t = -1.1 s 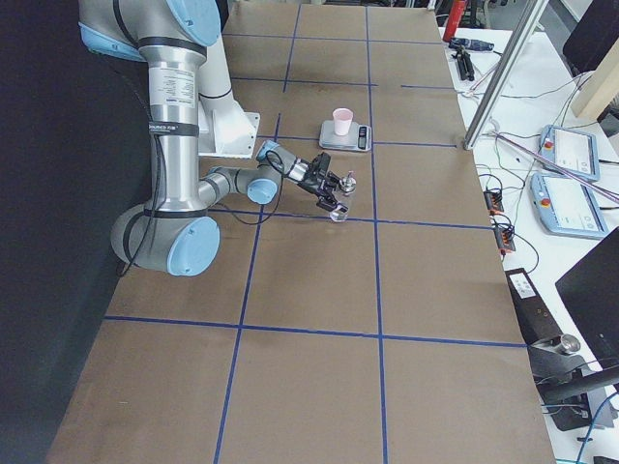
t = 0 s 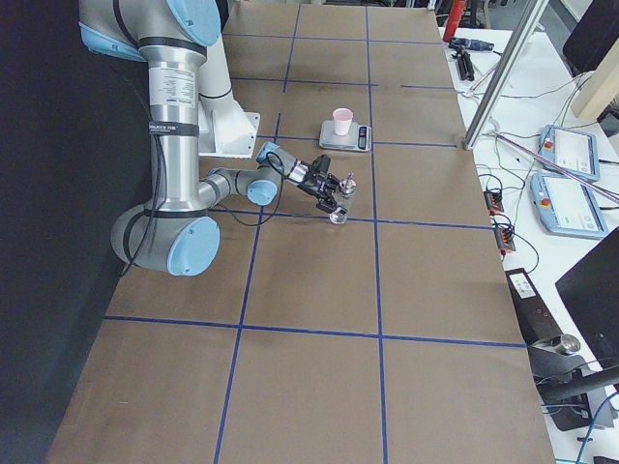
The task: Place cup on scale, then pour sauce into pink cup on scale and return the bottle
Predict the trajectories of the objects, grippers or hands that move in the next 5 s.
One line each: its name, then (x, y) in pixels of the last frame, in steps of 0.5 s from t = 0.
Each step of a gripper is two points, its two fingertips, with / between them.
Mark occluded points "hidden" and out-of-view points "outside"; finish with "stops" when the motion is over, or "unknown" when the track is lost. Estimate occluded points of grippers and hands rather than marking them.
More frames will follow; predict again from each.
robot's right gripper: (350, 200)/(347, 213) (350, 200)/(346, 215) (349, 196)/(344, 215) (346, 191)/(342, 210) (330, 186)/(326, 205) (316, 160)/(311, 176) (316, 148)/(313, 161) (330, 155)/(333, 168) (356, 189)/(367, 209) (355, 236)/(365, 266) (333, 272)/(339, 305)

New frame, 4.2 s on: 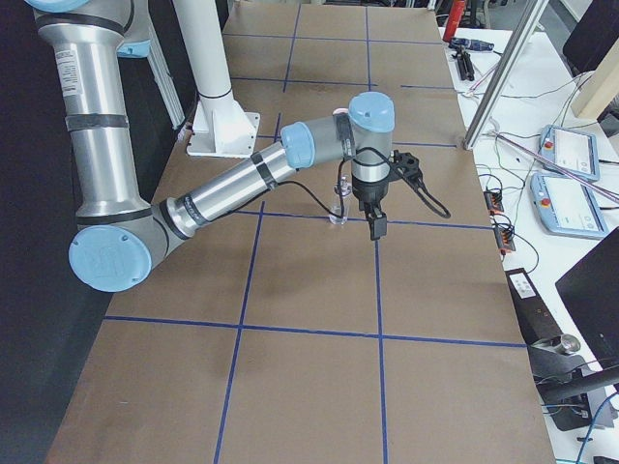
robot's left gripper: outside/(369, 1) outside/(366, 2) outside/(361, 2) outside/(353, 1) outside stops
robot's right gripper: (363, 210)/(374, 236) (340, 258)/(347, 290) (334, 284)/(339, 317) (337, 294)/(342, 328) (341, 291)/(344, 325) stops

